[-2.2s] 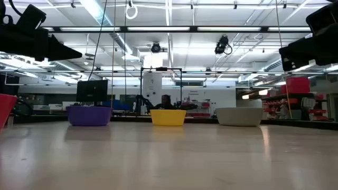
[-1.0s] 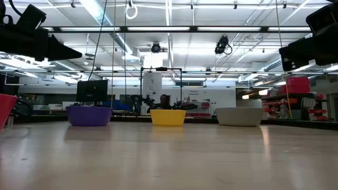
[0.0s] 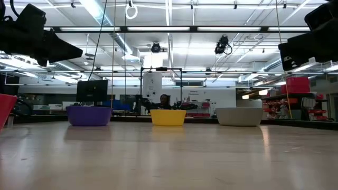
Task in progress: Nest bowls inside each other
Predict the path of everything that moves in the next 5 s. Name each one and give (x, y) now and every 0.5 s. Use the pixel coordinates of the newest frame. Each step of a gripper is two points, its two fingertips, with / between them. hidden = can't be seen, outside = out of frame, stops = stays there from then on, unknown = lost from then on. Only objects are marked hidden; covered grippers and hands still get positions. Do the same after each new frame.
yellow bowl: (168, 117) (168, 117) (168, 117) (168, 117) (168, 117) (169, 116) (173, 112) (191, 99) (214, 90) (233, 107) (234, 109)
robot's left gripper: (82, 54)/(83, 52) (83, 49)/(82, 46) (83, 48)/(82, 44) (82, 47)/(80, 43) (82, 47)/(80, 44) (82, 47)/(80, 44) (82, 47)/(80, 44) (82, 47)/(80, 44) (83, 54)/(81, 52) stops
robot's right gripper: (289, 42)/(280, 47) (284, 21)/(276, 29) (281, 28)/(275, 37) (251, 61)/(248, 68) (180, 97)/(181, 98) (171, 101)/(174, 102) (168, 118)/(170, 118) (178, 94)/(178, 94) (209, 90)/(209, 90) (225, 108)/(225, 108) (224, 109)/(229, 107)

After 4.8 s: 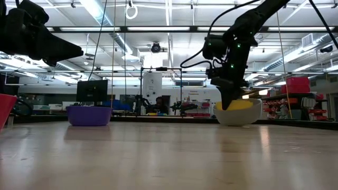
robot's right gripper: (224, 109)/(227, 109) (217, 102)/(223, 100) (240, 74)/(245, 78) outside outside outside outside outside outside (233, 80)/(233, 80) (241, 67)/(241, 67)

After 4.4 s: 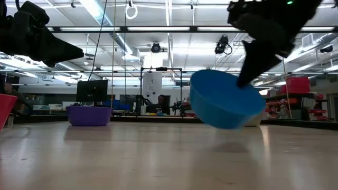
blue bowl: (227, 99) (230, 102) (233, 105) (235, 108) hidden hidden hidden hidden hidden hidden hidden
robot's left gripper: (84, 55)/(82, 53) (83, 55)/(82, 53) (83, 56)/(82, 53) (83, 56)/(82, 53) (83, 56)/(82, 53) (83, 56)/(82, 53) (80, 86)/(77, 84) (89, 92)/(87, 90) (91, 111)/(91, 113) (101, 108)/(102, 109) (106, 105)/(108, 106)
robot's right gripper: (241, 86)/(241, 86) (240, 65)/(240, 65) (242, 84)/(242, 84) (248, 105)/(248, 105) (248, 109)/(249, 109) (236, 106)/(245, 105) (203, 53)/(209, 61) (221, 45)/(224, 55) (240, 15)/(238, 23) (273, 24)/(271, 35) outside

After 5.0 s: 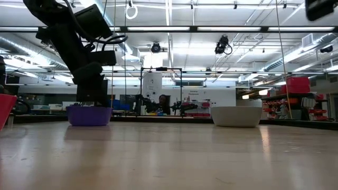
purple bowl: (89, 116) (89, 116) (89, 116) (89, 116) (94, 115) (118, 111) (171, 101) (224, 91) (225, 100) (220, 105) hidden
large grey bowl: (236, 117) (236, 117) (236, 117) (236, 117) (236, 117) (236, 117) (236, 117) (236, 117) (230, 117) (226, 117) (226, 117)
robot's left gripper: (106, 105)/(108, 106) (109, 104)/(111, 104) (110, 103)/(112, 104) (103, 108)/(104, 108) (94, 112)/(94, 113) (134, 84)/(134, 84) (197, 85)/(197, 85) (235, 80)/(235, 80) (229, 96)/(229, 96) (223, 102)/(223, 102) (223, 100)/(225, 101)
robot's right gripper: outside outside (294, 15)/(283, 23) (275, 35)/(269, 41) (275, 35)/(268, 42) (275, 35)/(268, 42) (275, 35)/(268, 42) (275, 38)/(268, 45) stops

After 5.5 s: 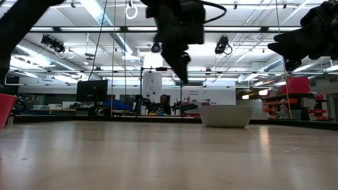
red bowl: (3, 112) (3, 112) (3, 112) (3, 112) (3, 112) (79, 69) (169, 50) (209, 76) (216, 93) (211, 101) (211, 101)
large grey bowl: (226, 117) (226, 117) (226, 117) (226, 117) (226, 117) (226, 117) (226, 117) (226, 117) (223, 116) (218, 116) (215, 116)
robot's left gripper: (185, 83)/(181, 79) (100, 74)/(89, 65) (1, 84)/outside (6, 102)/outside outside (59, 109)/(59, 109) (176, 52)/(176, 52) (217, 79)/(217, 79) (219, 94)/(219, 94) (211, 102)/(211, 102) (212, 101)/(213, 101)
robot's right gripper: (274, 39)/(268, 47) (274, 39)/(268, 47) (274, 39)/(268, 47) (276, 39)/(269, 46) (276, 39)/(269, 46) (276, 39)/(270, 47) (275, 47)/(268, 54) (274, 52)/(268, 58) (274, 57)/(268, 63) stops

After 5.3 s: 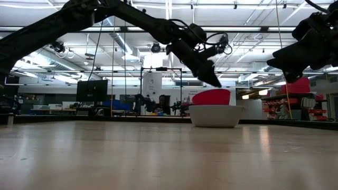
red bowl: (212, 100) (211, 102) (210, 105) (210, 109) stops
robot's left gripper: (217, 87)/(220, 87) (219, 88)/(221, 88) (219, 100)/(220, 100) (221, 64)/(223, 63) (180, 23)/(179, 19) (108, 33)/(105, 28) (79, 30)/(73, 27) (83, 24)/(82, 23) (86, 38)/(86, 37) (59, 27)/(57, 25) (62, 31)/(59, 30)
robot's right gripper: (274, 56)/(268, 63) (274, 56)/(268, 63) (274, 56)/(268, 64) (274, 59)/(268, 66) (293, 41)/(281, 50) (294, 37)/(282, 46) (300, 34)/(287, 44) (303, 27)/(288, 37) (302, 23)/(288, 35) outside (280, 36)/(269, 43)

